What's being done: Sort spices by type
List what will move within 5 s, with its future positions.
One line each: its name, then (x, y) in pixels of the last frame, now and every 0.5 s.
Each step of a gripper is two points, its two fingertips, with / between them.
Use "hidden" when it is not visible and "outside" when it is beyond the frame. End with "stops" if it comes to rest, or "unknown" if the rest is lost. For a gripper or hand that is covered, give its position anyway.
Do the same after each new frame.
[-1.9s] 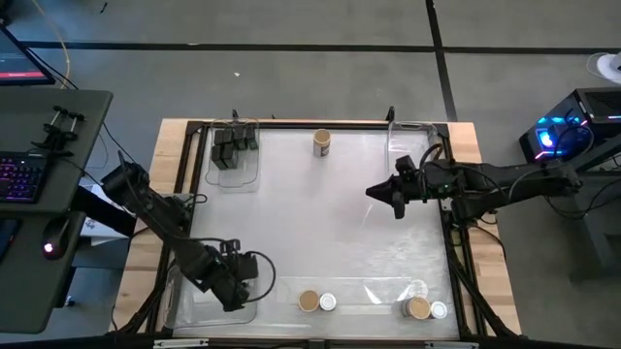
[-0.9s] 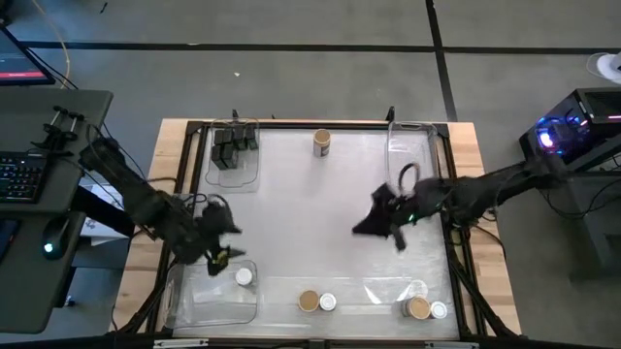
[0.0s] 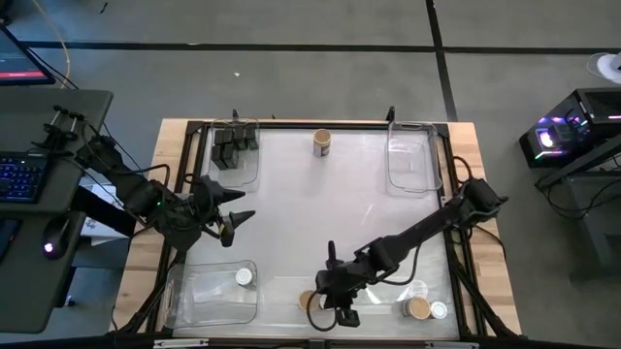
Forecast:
spice jar with white lid: (327, 302) (319, 274) (307, 236) (302, 225) (302, 226) hidden (289, 215) (226, 256) (227, 282) (232, 285) (234, 283)
robot's left gripper: (246, 194)/(255, 211) (246, 198)/(254, 216) (259, 197)/(266, 217) (288, 204)/(290, 223) (301, 211)/(296, 230) (305, 218)/(299, 235) (300, 218)/(297, 228) (230, 255)/(230, 267) (227, 268)/(229, 280) (233, 269)/(235, 281) (232, 268)/(234, 286)
robot's right gripper: (326, 308)/(326, 308) (325, 273)/(325, 273) (294, 220)/(294, 220) (329, 209)/(329, 209) (344, 201)/(344, 201) (344, 203)/(344, 203) (345, 203)/(345, 203) (345, 186)/(345, 186) stops

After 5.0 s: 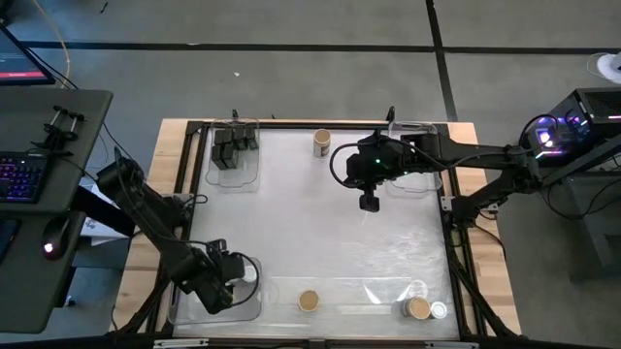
spice jar with white lid: (436, 309) (436, 309) (436, 309) (436, 309) (436, 309) (436, 309) hidden hidden hidden hidden (403, 256)
robot's left gripper: (232, 268)/(234, 286) (224, 265)/(225, 278) (224, 266)/(224, 266) (230, 265)/(230, 265) (218, 255)/(218, 255) (270, 196)/(270, 196) (284, 144)/(284, 144) stops
robot's right gripper: (345, 184)/(345, 184) (345, 184)/(345, 184) (345, 184)/(345, 184) (345, 184)/(345, 184) (345, 183)/(345, 183) (361, 224)/(361, 224) (435, 311)/(435, 311) (442, 322)/(442, 322) (442, 318)/(442, 318) (446, 296)/(446, 296) (413, 249)/(413, 249)

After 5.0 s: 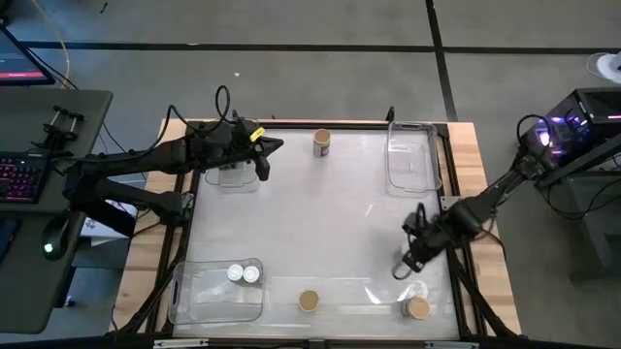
spice jar with white lid: (403, 256) (344, 205) (310, 211) (307, 211) (307, 211) hidden hidden hidden hidden hidden (219, 288)
robot's left gripper: (283, 141)/(283, 141) (287, 161)/(288, 161) (285, 180)/(285, 180) (292, 179)/(294, 188) (305, 188)/(313, 205) (307, 199)/(316, 216) (304, 201)/(313, 217) (303, 196)/(307, 205) (231, 224)/(231, 237) (217, 266)/(216, 278) (227, 271)/(226, 283)
robot's right gripper: (413, 249)/(413, 249) (347, 214)/(347, 214) (307, 204)/(307, 204) (350, 188)/(350, 188) (382, 188)/(382, 188) (384, 189)/(384, 189) (381, 190)/(381, 190) (380, 190)/(380, 190) (374, 193)/(374, 193) stops

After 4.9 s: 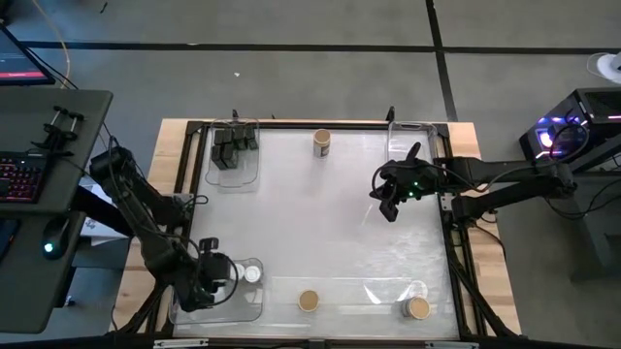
spice jar with white lid: (219, 289) (217, 284) (215, 278) (217, 279) (217, 280) (218, 279) (224, 271) stops
robot's left gripper: (225, 271)/(224, 283) (228, 267)/(227, 285) (219, 260)/(218, 279) (206, 275)/(207, 276) (200, 293)/(200, 293) (209, 279)/(209, 279) (218, 272)/(218, 272) (204, 272)/(204, 272) (223, 208)/(223, 208) (228, 171)/(228, 171) (241, 172)/(241, 172)
robot's right gripper: (370, 195)/(370, 195) (370, 195)/(370, 195) (370, 195)/(370, 195) (370, 195)/(370, 195) (370, 195)/(370, 195) (370, 195)/(370, 195) (370, 195)/(370, 195) (370, 195)/(370, 195) (337, 164)/(337, 164) (312, 135)/(321, 129) (309, 135)/(326, 125)

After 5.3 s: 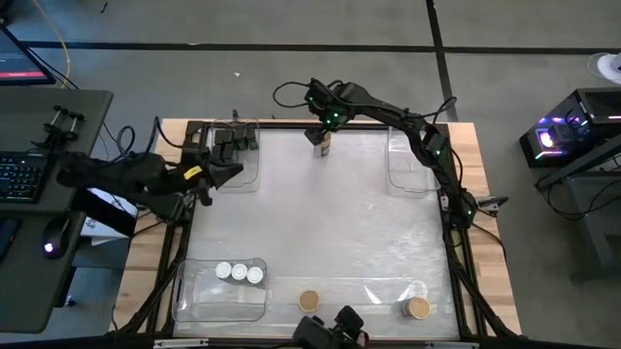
spice jar with wooden lid: (321, 142) (321, 142) (321, 142) (339, 134) (408, 138) (423, 136) (418, 139) stops
robot's left gripper: (243, 167)/(243, 167) (254, 168)/(254, 168) (255, 168)/(255, 168) (254, 168)/(254, 168) (254, 162)/(254, 162) stops
robot's right gripper: (316, 140)/(332, 128) (313, 148)/(328, 137) (316, 148)/(328, 138) (333, 140)/(343, 128) (400, 142)/(416, 136) (413, 136)/(430, 135) (409, 137)/(426, 137) (408, 134)/(426, 136) (410, 134)/(428, 136) (410, 127)/(429, 130) (401, 129)/(407, 129)

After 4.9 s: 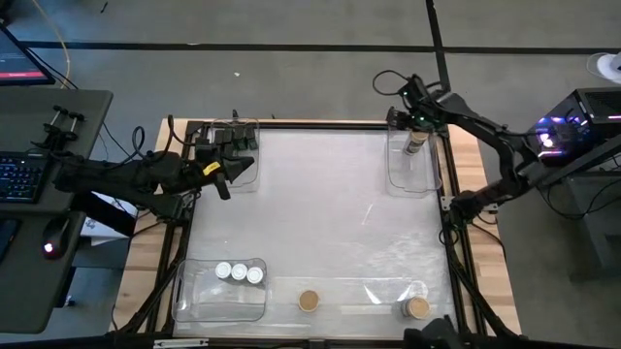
robot's right gripper: (401, 126)/(414, 128) (405, 133)/(405, 133) (412, 137)/(412, 137) (414, 132)/(414, 132) (348, 181)/(348, 181) (400, 287)/(405, 276) (424, 318)/(426, 292) (417, 320)/(421, 294) (413, 317)/(417, 293) (388, 254)/(396, 237) (392, 149)/(407, 139)

